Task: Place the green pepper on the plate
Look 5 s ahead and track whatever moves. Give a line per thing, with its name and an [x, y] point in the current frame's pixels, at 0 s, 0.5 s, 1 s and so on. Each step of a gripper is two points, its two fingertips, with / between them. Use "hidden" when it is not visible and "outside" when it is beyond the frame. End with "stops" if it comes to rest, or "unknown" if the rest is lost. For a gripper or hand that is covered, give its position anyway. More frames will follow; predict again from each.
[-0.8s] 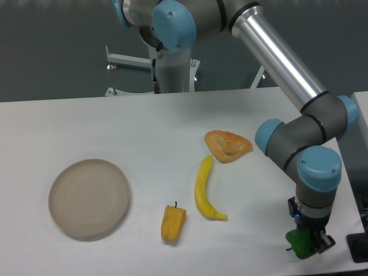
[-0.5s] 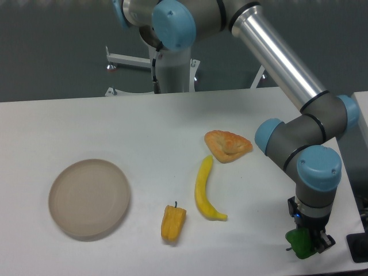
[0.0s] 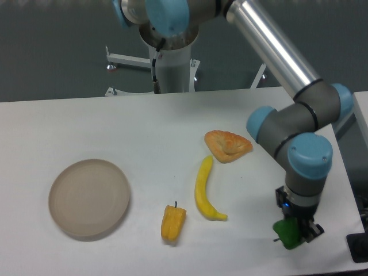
green pepper: [290, 232] [238, 210] [188, 205] [139, 200] [89, 195] [84, 196] stops
gripper: [300, 235]/[292, 225] [247, 210]/[238, 202] [167, 185]/[157, 179] [109, 191]/[99, 187] [96, 194]/[88, 188] [90, 196]/[82, 189] [91, 196]/[82, 189] [98, 199]/[75, 180] [128, 198]/[101, 181] [193, 196]/[162, 182] [252, 196]/[224, 178]

